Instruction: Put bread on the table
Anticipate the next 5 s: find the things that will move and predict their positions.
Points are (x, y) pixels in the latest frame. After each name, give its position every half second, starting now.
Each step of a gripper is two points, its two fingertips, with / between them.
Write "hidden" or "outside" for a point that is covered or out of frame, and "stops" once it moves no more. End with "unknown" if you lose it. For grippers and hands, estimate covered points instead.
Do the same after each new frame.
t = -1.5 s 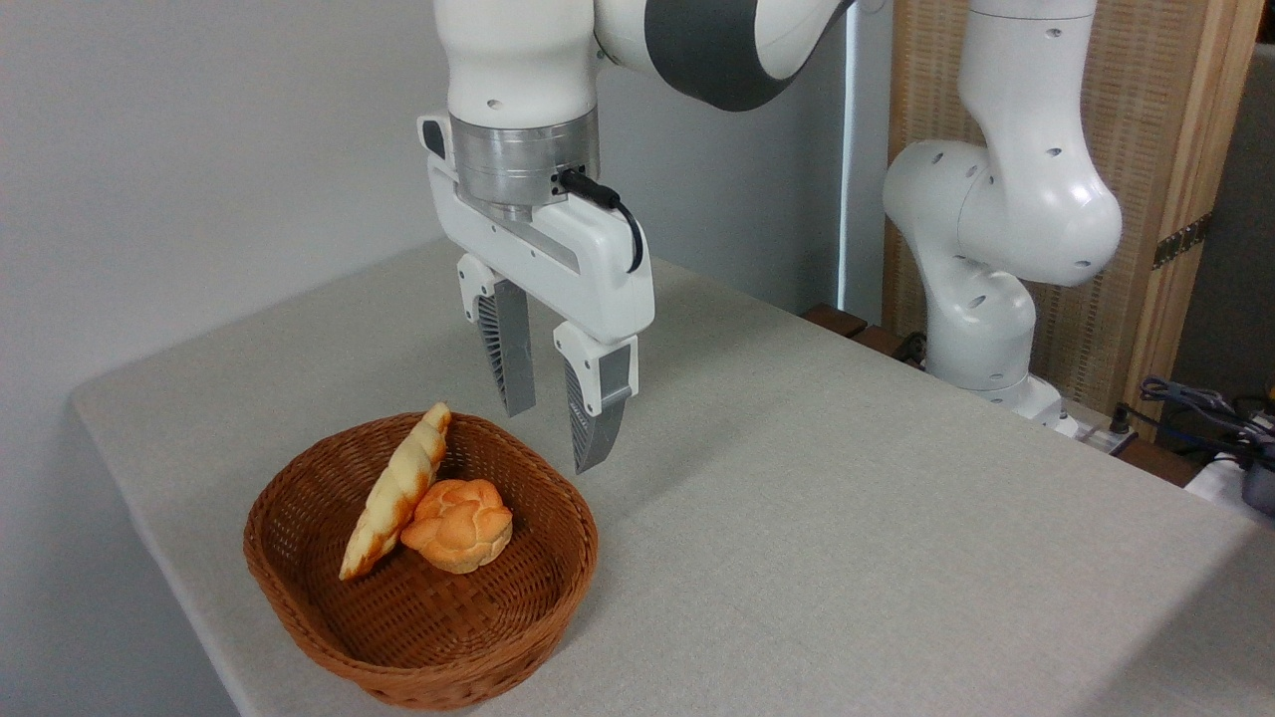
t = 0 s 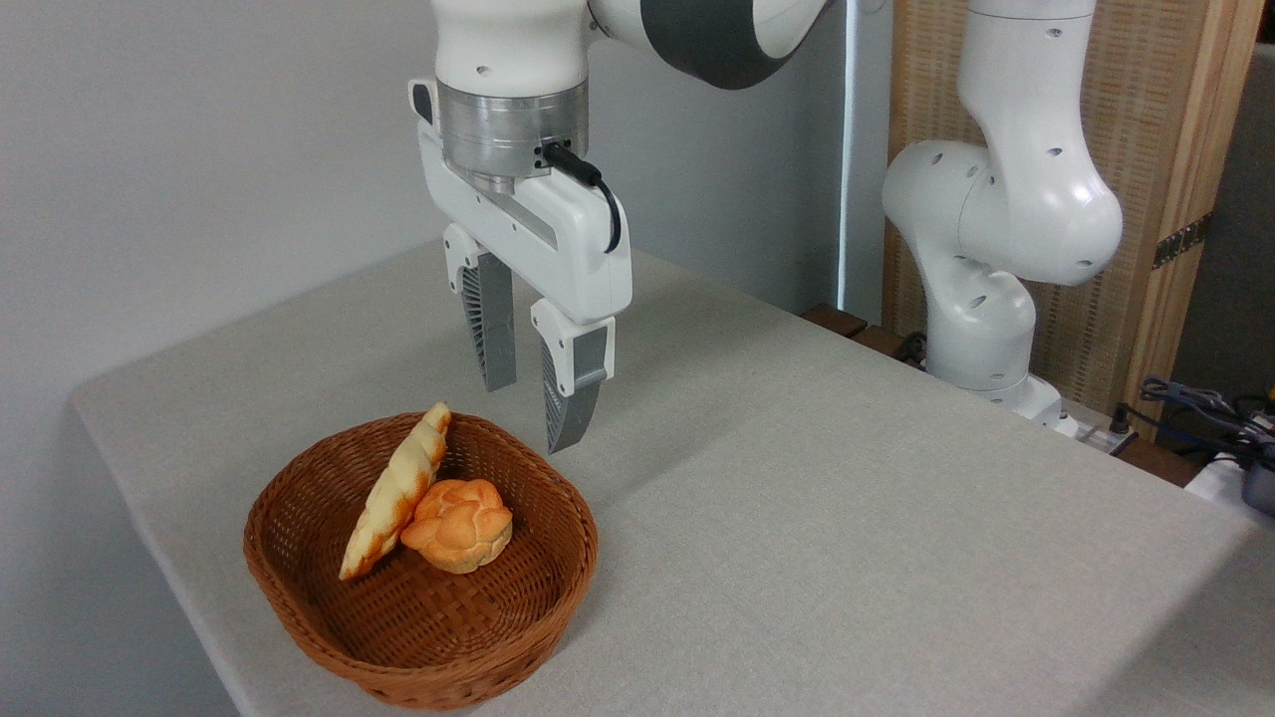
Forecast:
long braided bread: (394, 494) (394, 494) (394, 494) (394, 494) (391, 496) (383, 501) (373, 494) (379, 456) (486, 361) (553, 352) (586, 363)
robot gripper: (500, 386)/(564, 448) (424, 400)/(492, 462) (363, 441)/(451, 484) (350, 468)/(441, 502) (358, 474)/(437, 504) (366, 474)/(421, 495) (365, 462)/(400, 478) (375, 422)/(408, 438) (470, 335)/(500, 353) (537, 330)/(564, 347) (564, 341)/(592, 358)

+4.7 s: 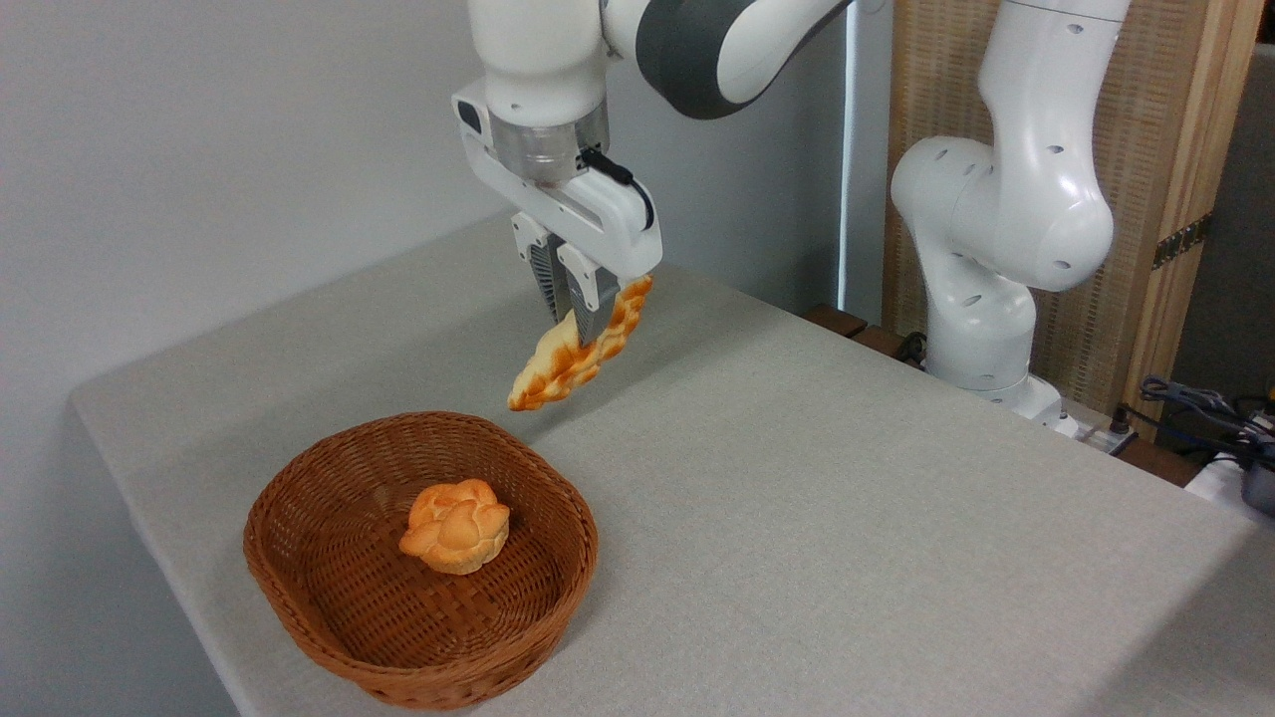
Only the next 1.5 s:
long braided bread: (580, 349) (606, 385) (635, 419) (632, 420)
robot gripper: (564, 329)/(590, 345) (554, 340)/(595, 369) (522, 346)/(584, 392) (494, 356)/(560, 404)

